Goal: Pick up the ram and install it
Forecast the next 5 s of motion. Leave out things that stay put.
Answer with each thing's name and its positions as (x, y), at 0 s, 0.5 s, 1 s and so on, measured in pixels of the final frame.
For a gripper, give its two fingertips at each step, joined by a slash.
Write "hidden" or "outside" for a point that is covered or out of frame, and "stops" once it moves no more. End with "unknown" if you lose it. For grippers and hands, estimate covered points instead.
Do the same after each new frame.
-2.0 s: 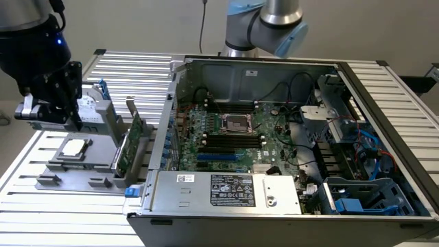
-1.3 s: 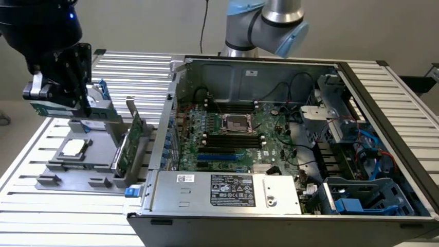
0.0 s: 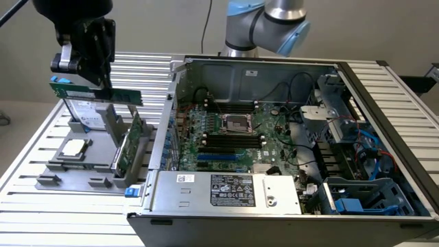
green RAM stick: (97, 94) (112, 93) (128, 93) (144, 92) (159, 92) (174, 91) (188, 90) (201, 89) (210, 87) (218, 85) (223, 83)
gripper: (108, 95)/(107, 96) (123, 94)/(122, 95) (138, 93)/(137, 95) (153, 93)/(153, 94) (168, 92)/(168, 94) (183, 91)/(183, 93) (198, 90)/(198, 92) (209, 89)/(209, 91) (218, 88)/(218, 89) (225, 85)/(225, 87) (232, 83)/(233, 84)

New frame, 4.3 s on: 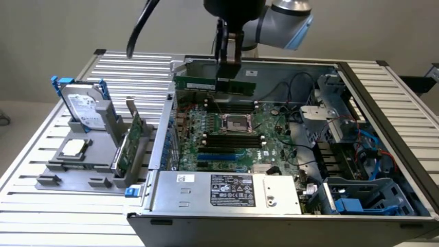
green RAM stick: (215, 86) (221, 84) (227, 82) (232, 80) (235, 79) (238, 79) (240, 80) (241, 81) (242, 83) (243, 86) (245, 89)
gripper: (222, 86)/(222, 88) (230, 84)/(230, 85) (236, 82)/(236, 83) (238, 79)/(238, 81) (240, 78)/(240, 79) (243, 78)/(243, 79) (245, 79)/(245, 80) (246, 81)/(246, 82) (246, 83)/(247, 84) (248, 86)/(248, 87) (249, 88)/(249, 89)

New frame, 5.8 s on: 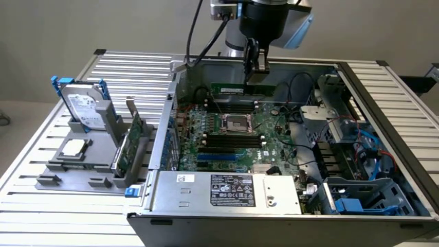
green RAM stick: (243, 90) (243, 90) (243, 91) (242, 94) (241, 96) (240, 100) (240, 104) (239, 108) (239, 110) (238, 113) (238, 116)
gripper: (247, 90)/(248, 91) (247, 90)/(248, 91) (247, 90)/(248, 91) (247, 90)/(247, 91) (246, 95)/(247, 96) (246, 100)/(246, 101) (245, 104)/(245, 105) (244, 107)/(244, 108) (244, 110)/(244, 111) (243, 113)/(243, 114) (243, 116)/(243, 117)

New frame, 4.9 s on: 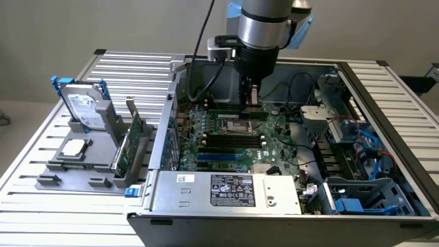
green RAM stick: (238, 115) (237, 118) (237, 121) (236, 124) (236, 128) (235, 132) (234, 134) stops
gripper: (243, 115)/(243, 117) (242, 118)/(242, 119) (242, 121)/(242, 122) (241, 124)/(241, 125) (241, 128)/(241, 129) (240, 132)/(240, 133) (239, 133)/(239, 134) stops

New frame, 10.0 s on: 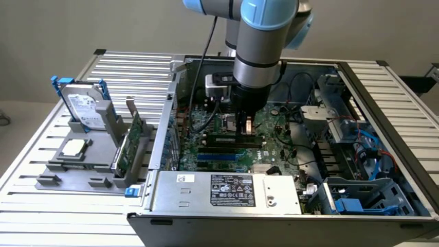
gripper: (239, 139)/(239, 140) (239, 139)/(239, 141) (239, 140)/(239, 141) (238, 140)/(239, 141) (238, 139)/(238, 140) (238, 139)/(238, 140) (238, 139)/(238, 140) (238, 140)/(238, 141) (238, 136)/(239, 142) (237, 131)/(238, 139) (235, 127)/(237, 135)

